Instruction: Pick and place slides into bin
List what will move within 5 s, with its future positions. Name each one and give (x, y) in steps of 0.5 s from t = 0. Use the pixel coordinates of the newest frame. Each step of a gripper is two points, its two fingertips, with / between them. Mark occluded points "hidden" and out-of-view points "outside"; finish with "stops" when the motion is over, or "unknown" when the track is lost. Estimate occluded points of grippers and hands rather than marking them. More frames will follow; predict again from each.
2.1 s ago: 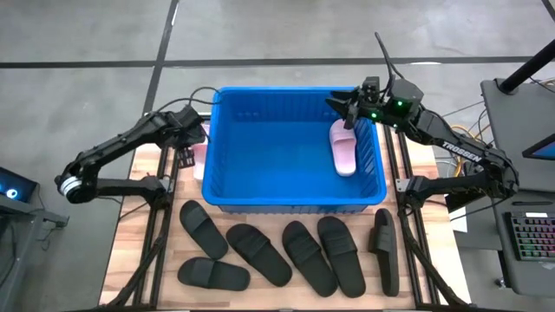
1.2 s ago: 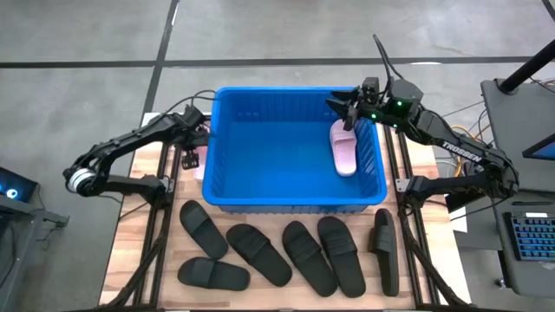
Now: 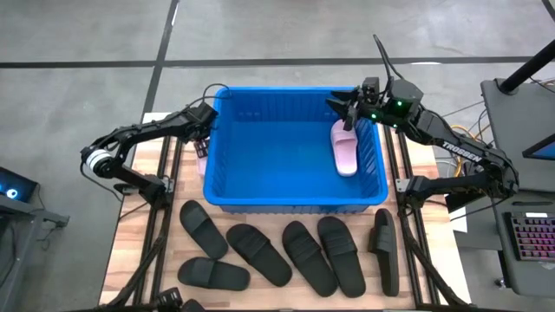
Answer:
pink slide: (205, 151) (207, 149) (200, 144) (195, 138) (192, 130) (189, 122) (207, 115) (238, 110) (269, 104) (289, 110) (287, 107)
robot's left gripper: (202, 132)/(205, 142) (203, 134)/(203, 134) (194, 131)/(194, 131) (184, 130)/(184, 130) (176, 123)/(176, 123) (174, 107)/(174, 107) (190, 91)/(190, 91) (227, 88)/(227, 88) (265, 84)/(265, 84) (284, 88)/(284, 88) (282, 87)/(282, 87)
robot's right gripper: (326, 99)/(331, 92) (326, 99)/(331, 92) (326, 98)/(331, 92) (326, 98)/(331, 92) (326, 98)/(331, 92) (326, 98)/(331, 92) (326, 98)/(331, 92) (327, 98)/(332, 91) (343, 89)/(349, 82) (340, 104)/(343, 95) (323, 104)/(326, 92)

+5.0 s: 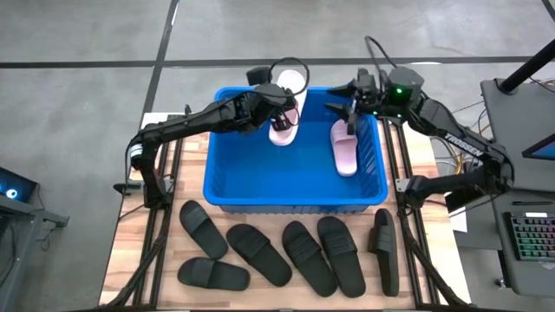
pink slide: (287, 107) (288, 106) (286, 105) (285, 105) (286, 106) (290, 106) (293, 106) (310, 114) (327, 122) (339, 130) (344, 139)
robot's left gripper: (282, 87)/(282, 87) (280, 85)/(280, 85) (280, 85)/(280, 85) (281, 85)/(281, 85) (282, 86)/(282, 86) (282, 86)/(282, 86) (284, 86)/(285, 88) (277, 76)/(284, 89) (265, 66)/(276, 80) (267, 63)/(279, 77) (267, 61)/(279, 74)
robot's right gripper: (323, 104)/(326, 92) (301, 102)/(305, 89) (295, 102)/(299, 88) (292, 99)/(296, 85) (292, 98)/(295, 85) (295, 90)/(295, 90) (300, 90)/(300, 90) (314, 90)/(314, 90) (339, 100)/(339, 100) (348, 121)/(348, 121) (346, 127)/(346, 127)

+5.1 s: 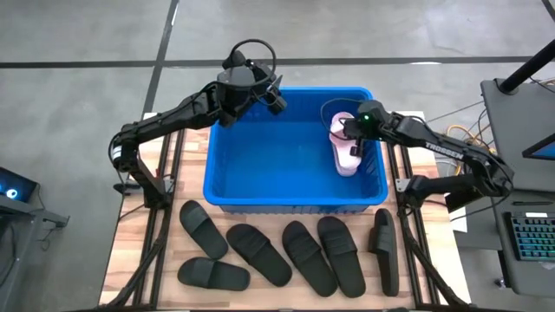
robot's left gripper: (267, 61)/(279, 74) (267, 61)/(279, 74) (267, 61)/(279, 74) (267, 62)/(279, 74) (267, 62)/(279, 75) (275, 69)/(286, 83) (270, 92)/(275, 108) (255, 110)/(259, 126) (265, 111)/(269, 124) (274, 115)/(278, 128) (279, 115)/(284, 129)
robot's right gripper: (346, 128)/(346, 128) (347, 131)/(347, 130) (354, 133)/(354, 128) (357, 135)/(358, 125) (361, 131)/(364, 119) (338, 115)/(343, 105) (346, 117)/(349, 108) (339, 131)/(342, 122) (346, 143)/(350, 133) (348, 172)/(349, 160) (354, 217)/(354, 205)

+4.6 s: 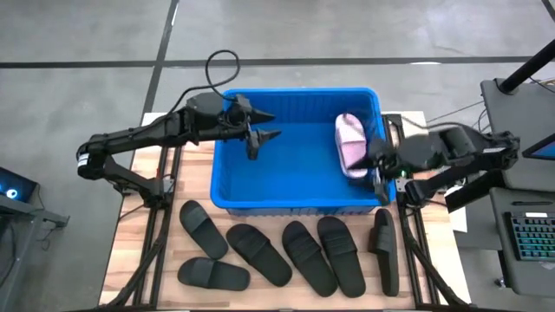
robot's left gripper: (275, 117)/(280, 130) (279, 113)/(284, 128) (269, 133)/(270, 146) (234, 174)/(238, 183) (203, 185)/(210, 196) (196, 200)/(203, 213) (196, 217)/(202, 229) (188, 218)/(196, 228) (189, 224)/(198, 234) (186, 221)/(195, 230) (182, 219)/(188, 224)
robot's right gripper: (347, 184)/(347, 171) (354, 220)/(355, 208) (350, 213)/(351, 200) (348, 207)/(349, 193) (344, 188)/(347, 174) stops

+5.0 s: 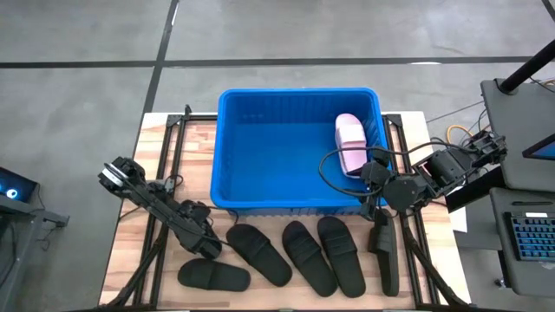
black slide: (200, 230) (199, 240) (214, 250) (248, 222) (281, 182) (300, 152) (309, 140) (315, 132) (314, 127) (312, 124) (311, 123)
robot's left gripper: (182, 219)/(188, 224) (189, 225)/(189, 226) (207, 248)/(207, 248) (258, 199)/(258, 199) (285, 156)/(285, 156) (298, 130)/(298, 130) (304, 115)/(304, 115) (308, 111)/(308, 111) (307, 107)/(307, 107) (305, 104)/(305, 104) (305, 103)/(305, 103)
robot's right gripper: (344, 188)/(347, 174) (344, 188)/(347, 174) (344, 188)/(347, 174) (342, 188)/(345, 174) (351, 153)/(359, 141) (364, 141)/(372, 129) (380, 115)/(392, 105) (373, 114)/(383, 105) (337, 119)/(346, 106) (319, 131)/(325, 117) (313, 124)/(320, 111)

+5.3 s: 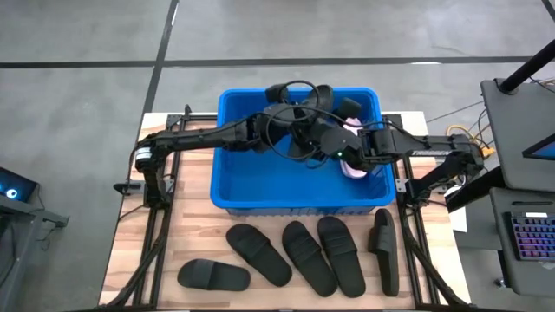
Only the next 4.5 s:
black slide: (311, 122) (312, 122) (316, 120) (320, 119) (343, 117) (332, 122) (321, 127) stops
robot's left gripper: (308, 103)/(308, 103) (308, 104)/(308, 104) (309, 105)/(309, 105) (311, 105)/(312, 108) (294, 85)/(301, 99) (287, 87)/(293, 102) (304, 110)/(305, 125) (314, 112)/(315, 126) (316, 106)/(318, 120) (320, 107)/(322, 116)
robot's right gripper: (315, 118)/(323, 107) (315, 118)/(322, 107) (324, 111)/(325, 111) (330, 108)/(330, 108) (351, 108)/(351, 108) (336, 120)/(336, 119) (331, 117)/(331, 117) stops

